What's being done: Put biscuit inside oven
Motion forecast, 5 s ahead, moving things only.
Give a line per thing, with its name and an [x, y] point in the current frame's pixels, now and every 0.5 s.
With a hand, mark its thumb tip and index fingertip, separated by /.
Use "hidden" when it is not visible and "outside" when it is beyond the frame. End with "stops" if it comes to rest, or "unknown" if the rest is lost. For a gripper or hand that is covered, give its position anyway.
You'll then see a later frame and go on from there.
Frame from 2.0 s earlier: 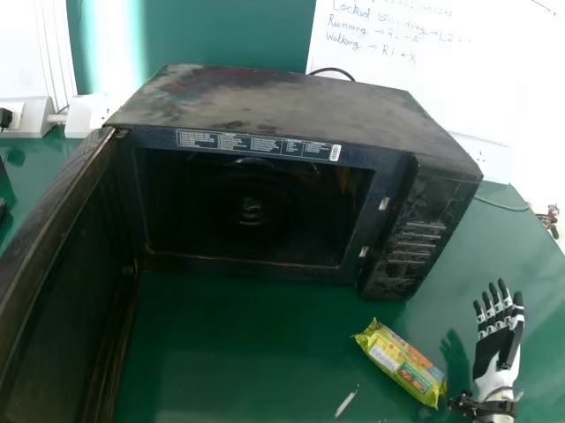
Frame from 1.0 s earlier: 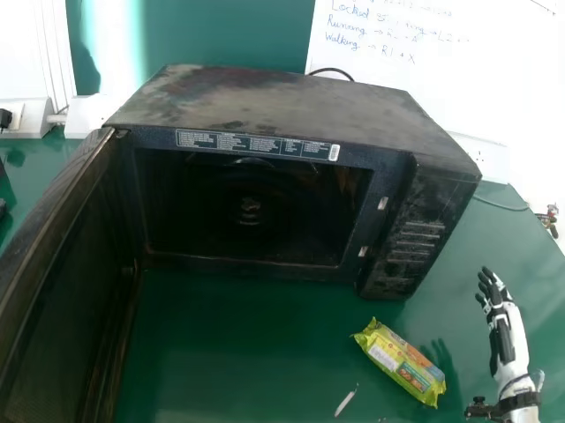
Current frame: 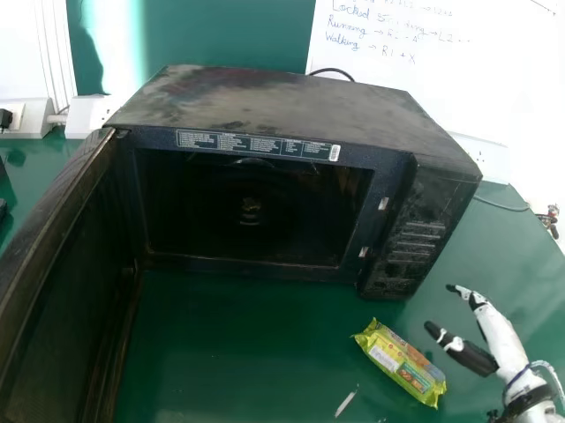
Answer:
right five-fingered robot hand: [426, 323]/[447, 286] [406, 349]/[432, 302] [391, 372]/[421, 319] [384, 383]/[414, 329] [387, 382]/[416, 333] [389, 378]/[416, 332] [391, 374]/[416, 330] [383, 378]/[409, 335] [379, 381]/[403, 335] [380, 379]/[404, 334] [381, 377]/[404, 333]

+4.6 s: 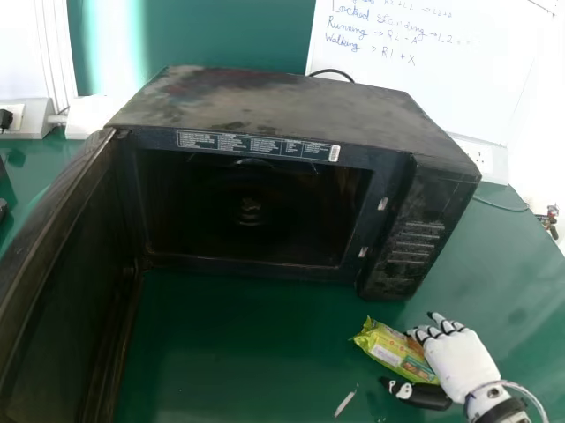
green biscuit packet: [402, 355] [402, 355] [402, 355] [402, 354] [402, 352] [402, 348] [401, 346] [399, 340] [387, 332] [358, 325] [329, 317]
right five-fingered robot hand: [380, 379]/[404, 334] [382, 376]/[404, 332] [383, 374]/[404, 330] [384, 371]/[404, 329] [386, 363]/[408, 330] [386, 353]/[412, 331] [384, 350]/[411, 329] [381, 338]/[411, 323] [367, 322]/[399, 316] [339, 311]/[371, 310] [312, 300]/[343, 304]

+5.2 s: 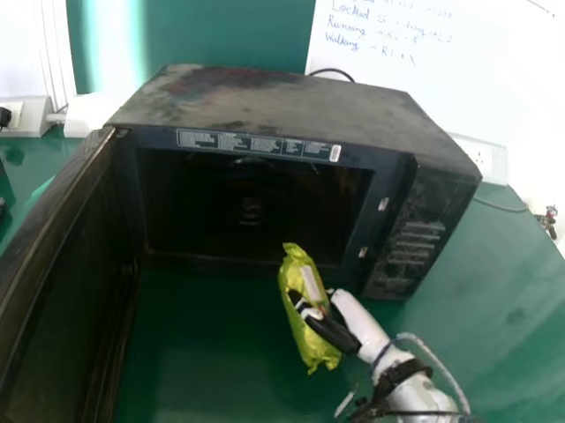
green biscuit packet: [308, 308] [286, 293] [281, 266] [275, 243] [272, 225] [275, 214] [275, 216] [275, 214] [275, 213] [275, 218] [275, 212]
right five-fingered robot hand: [290, 292]/[323, 296] [267, 277]/[299, 278] [261, 249]/[293, 253] [255, 225]/[287, 229] [251, 209]/[282, 212] [252, 199]/[283, 201] [253, 203]/[284, 203] [253, 202]/[283, 200] [253, 202]/[282, 197] [252, 210]/[281, 201] [250, 207]/[281, 195]

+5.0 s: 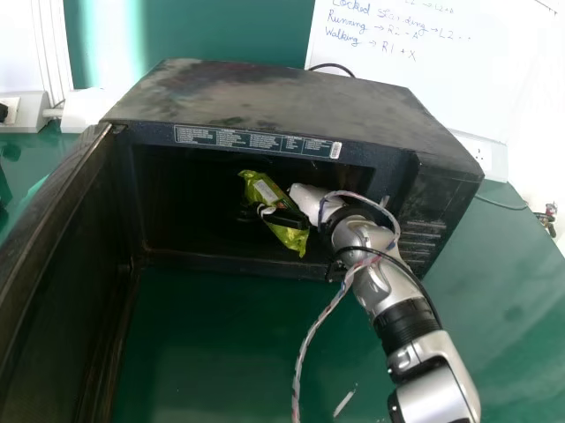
green biscuit packet: [275, 212] [273, 207] [268, 205] [263, 207] [262, 210] [263, 212] [260, 216] [255, 221] [249, 226] stops
right five-fingered robot hand: [250, 207]/[281, 195] [248, 201]/[278, 189] [244, 200]/[274, 188] [240, 203]/[270, 190] [239, 206]/[269, 194] [239, 207]/[270, 196] [238, 208]/[271, 196] [237, 209]/[272, 196] [235, 210]/[273, 196] [239, 212]/[276, 198] [244, 219]/[278, 200]

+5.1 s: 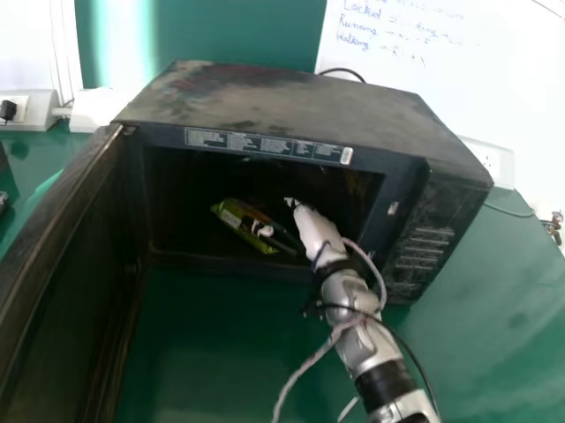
green biscuit packet: [252, 226] [252, 226] [252, 226] [252, 226] [252, 226] [252, 226] [254, 225] [259, 226] [260, 227] [259, 227] [265, 228]
right five-fingered robot hand: [245, 220]/[279, 200] [251, 221]/[282, 200] [251, 216]/[282, 194] [254, 209]/[285, 189] [256, 202]/[287, 183] [257, 198]/[289, 177] [263, 200]/[295, 178] [275, 215]/[308, 191] [293, 229]/[323, 202] [314, 234]/[342, 206] [340, 238]/[364, 208]

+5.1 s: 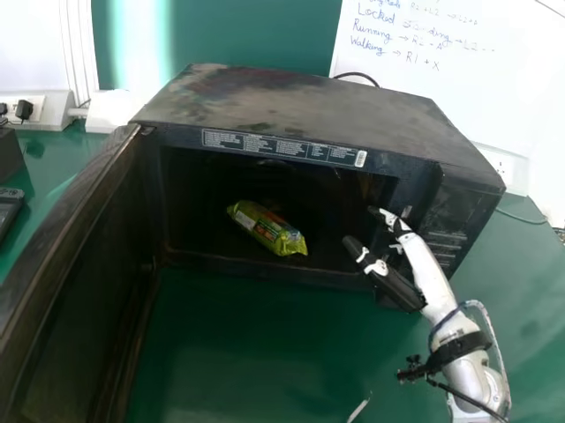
green biscuit packet: [267, 228] [260, 228] [250, 226] stops
black microwave oven door: [79, 293] [73, 294] [65, 295] [65, 295] [67, 296] [78, 300] [82, 301] [83, 301] [91, 303] [101, 304] [113, 305]
right five-fingered robot hand: [345, 239]/[368, 208] [366, 248]/[390, 219] [389, 255]/[413, 225] [407, 256]/[430, 226] [423, 258]/[444, 232] [430, 261]/[450, 235] [435, 262]/[454, 236] [435, 262]/[455, 237] [442, 260]/[461, 240] [449, 256]/[466, 240] [483, 271]/[476, 237]
left five-fingered robot hand: outside outside outside outside outside outside [18, 330]/[4, 216] [28, 336]/[16, 220] [52, 347]/[38, 230] [76, 360]/[59, 243] [100, 371]/[77, 249]

